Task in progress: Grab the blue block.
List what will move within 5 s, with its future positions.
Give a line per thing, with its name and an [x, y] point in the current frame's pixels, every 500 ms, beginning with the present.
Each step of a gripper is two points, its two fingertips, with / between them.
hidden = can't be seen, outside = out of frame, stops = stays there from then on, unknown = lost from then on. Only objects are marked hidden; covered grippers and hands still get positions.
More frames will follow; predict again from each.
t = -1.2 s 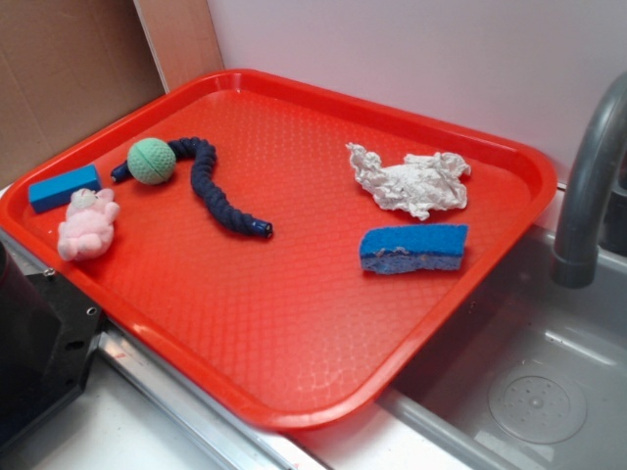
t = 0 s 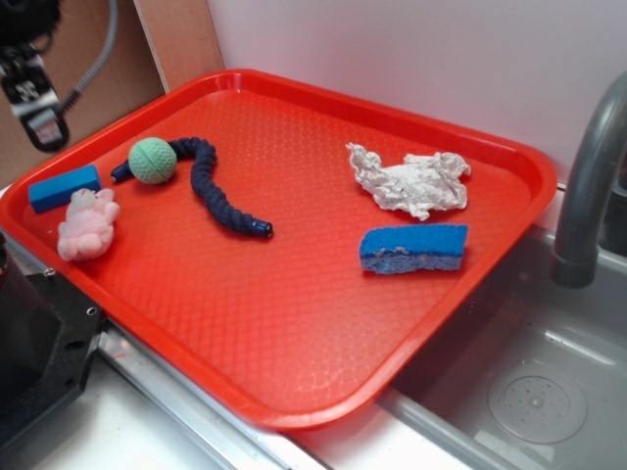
blue block: [65, 188] [65, 188] [65, 188] [65, 188] [65, 188] [56, 201] [49, 207] [61, 191] [68, 182] [69, 181] [72, 179]
pink plush bunny: [87, 226] [87, 226] [87, 226] [87, 226] [87, 226] [99, 237] [111, 242] stops
robot's right gripper: [53, 110]/[64, 141] [72, 131]/[79, 163] [71, 132]/[78, 164] [44, 142]/[46, 178] [60, 161]/[62, 196] [97, 175]/[97, 213] [77, 208]/[79, 248] [23, 184]/[29, 215] [33, 170]/[54, 188] [79, 163]/[98, 186] [50, 153]/[77, 184]

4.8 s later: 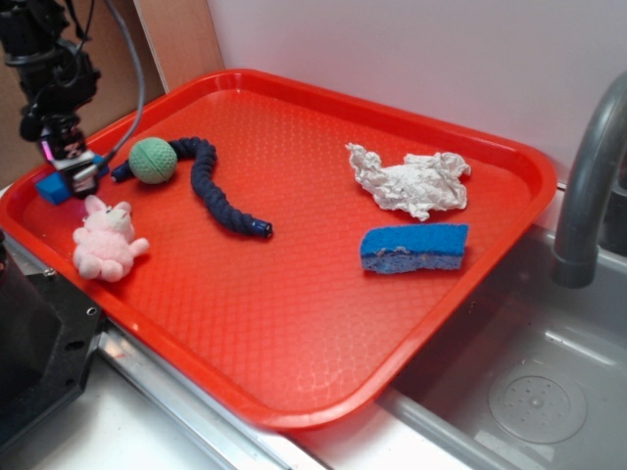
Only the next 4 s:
blue block: [72, 179] [72, 179] [72, 178] [73, 165] [90, 170] [90, 171] [89, 171] [84, 157] [74, 134]
pink plush bunny: [107, 242] [107, 242] [107, 242] [108, 242] [125, 255] stops
red plastic tray: [281, 235] [281, 235] [281, 235] [282, 235] [305, 249] stops
green ball: [152, 161] [152, 161] [152, 161] [152, 161] [164, 172] [166, 170] stops
dark blue rope: [200, 183] [200, 183] [200, 183] [201, 183] [218, 192] stops
blue sponge: [413, 249] [413, 249] [413, 249] [415, 249] [446, 262] stops
crumpled white paper: [410, 182] [410, 182] [410, 182] [412, 182] [439, 194] stops
robot's right gripper: [65, 160]/[88, 187] [43, 142]/[73, 176] [38, 165]/[66, 195] [61, 172]/[83, 194] [73, 177]/[98, 206] [66, 174]/[92, 203] [79, 157]/[104, 185] [106, 157]/[125, 178] [106, 152]/[119, 164]

